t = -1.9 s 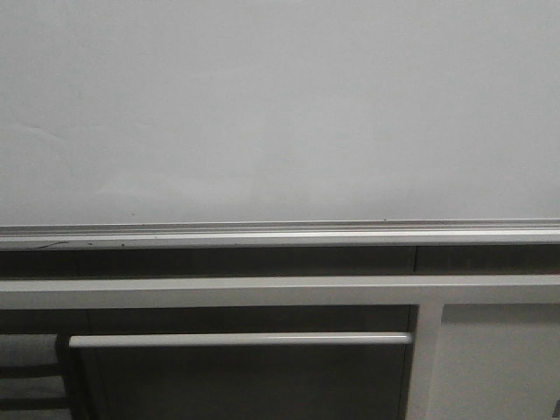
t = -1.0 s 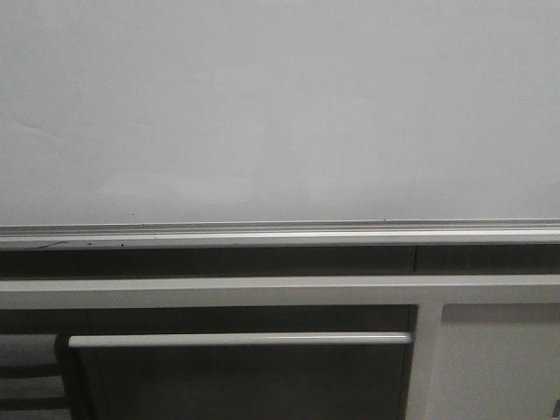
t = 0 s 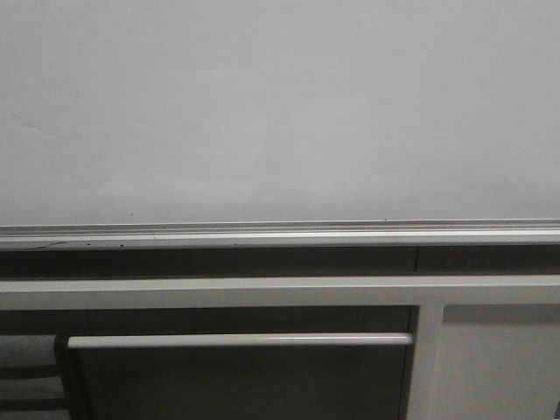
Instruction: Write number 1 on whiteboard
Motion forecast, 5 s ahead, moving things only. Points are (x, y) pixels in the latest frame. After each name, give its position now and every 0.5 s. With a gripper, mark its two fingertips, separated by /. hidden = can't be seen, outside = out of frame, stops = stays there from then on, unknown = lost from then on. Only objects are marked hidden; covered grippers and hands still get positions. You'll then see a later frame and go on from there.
white marker with red magnet: hidden hidden hidden hidden hidden hidden hidden (238, 7) (419, 11) (503, 15) (504, 18)

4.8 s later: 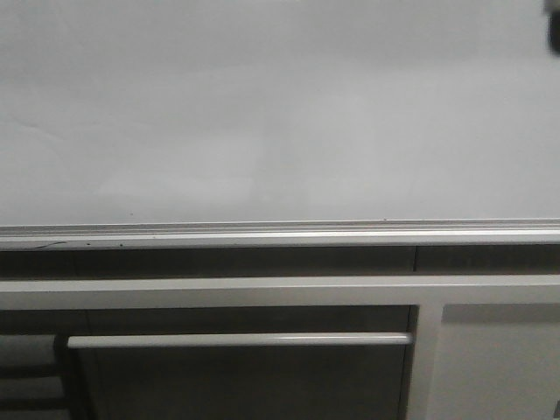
white marker with red magnet: (554, 18) (428, 19) (302, 21) (199, 15) (205, 6) (216, 5) (212, 5) (237, 12) hidden hidden hidden

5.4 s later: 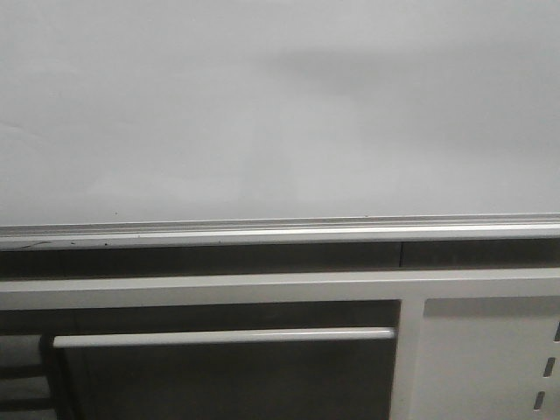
white marker with red magnet: hidden hidden hidden hidden (451, 9) (451, 9) (429, 4) (409, 7) (431, 29) (430, 65) (426, 91)
right gripper: outside outside outside outside outside outside outside outside (525, 9)/(528, 0) (510, 40)/(512, 18) (501, 64)/(501, 40)

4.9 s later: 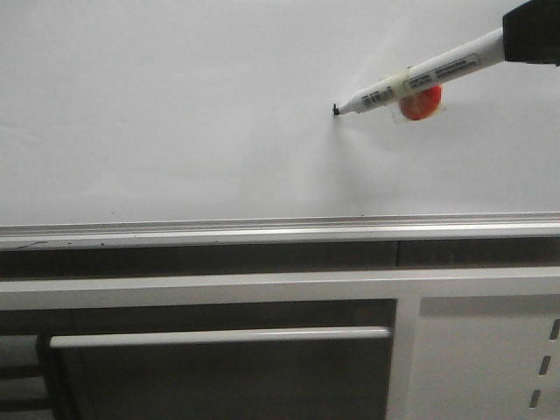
white marker with red magnet: (429, 77) (417, 146) (411, 44) hidden hidden (477, 5) (384, 20) (294, 24) (208, 26) (128, 37) (103, 36)
right gripper: (506, 51)/(507, 26) (480, 117)/(479, 95) (508, 7)/(514, 0) outside outside outside outside outside outside outside outside

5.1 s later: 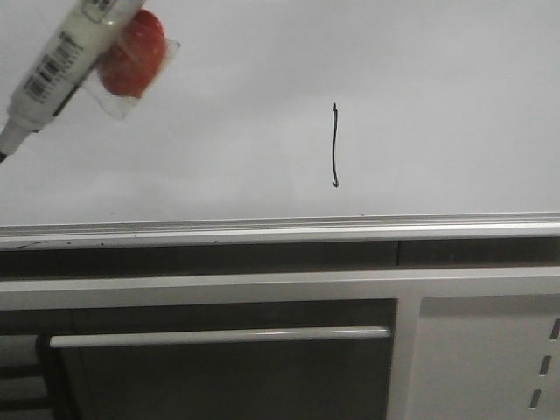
white marker with red magnet: (101, 35) (103, 37) (103, 37) (72, 23) (26, 3) hidden hidden hidden hidden hidden hidden

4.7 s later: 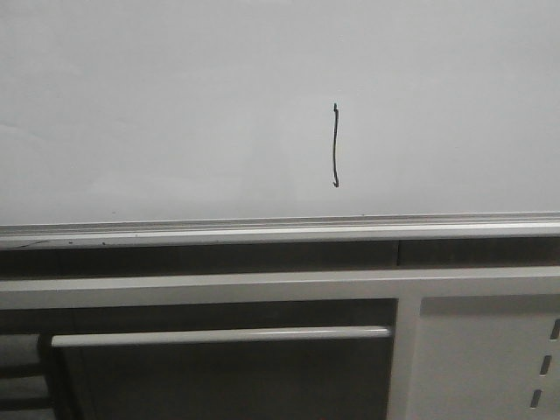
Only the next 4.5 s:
white marker with red magnet: hidden hidden (39, 17) (114, 48) (113, 45) (112, 42) (108, 45) (105, 50) stops
left gripper: outside outside outside (101, 28)/(133, 12) (101, 26)/(132, 11) (100, 24)/(131, 10) (99, 24)/(127, 12) (69, 30)/(119, 20) (39, 37)/(115, 26) outside

